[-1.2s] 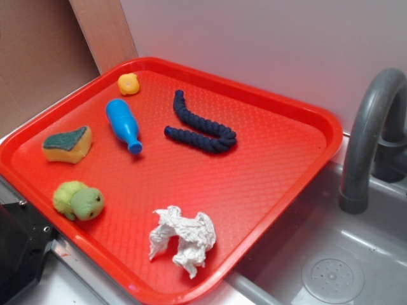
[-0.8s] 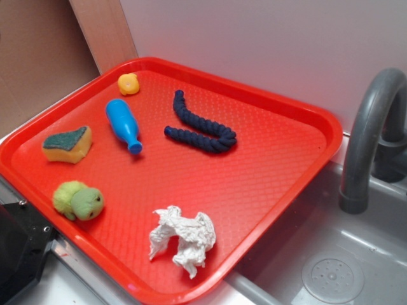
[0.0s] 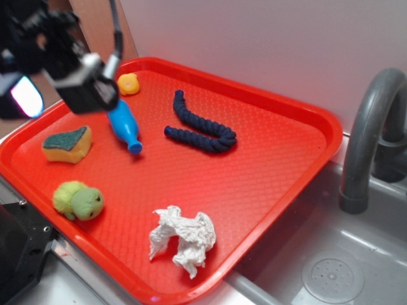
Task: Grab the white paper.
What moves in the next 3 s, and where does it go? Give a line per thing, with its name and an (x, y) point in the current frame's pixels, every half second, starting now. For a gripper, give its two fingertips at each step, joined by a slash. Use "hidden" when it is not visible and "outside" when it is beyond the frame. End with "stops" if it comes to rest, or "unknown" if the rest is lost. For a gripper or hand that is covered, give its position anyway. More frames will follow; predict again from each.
crumpled white paper: (183, 239) (183, 239) (183, 239) (185, 245) (171, 213) (129, 115) (107, 48)
black robot gripper: (33, 117)/(75, 112) (91, 182)/(143, 171) (140, 219)/(192, 207) (165, 241)/(207, 233) (158, 210)/(186, 208) (123, 105)/(141, 110) (103, 34)/(120, 44)

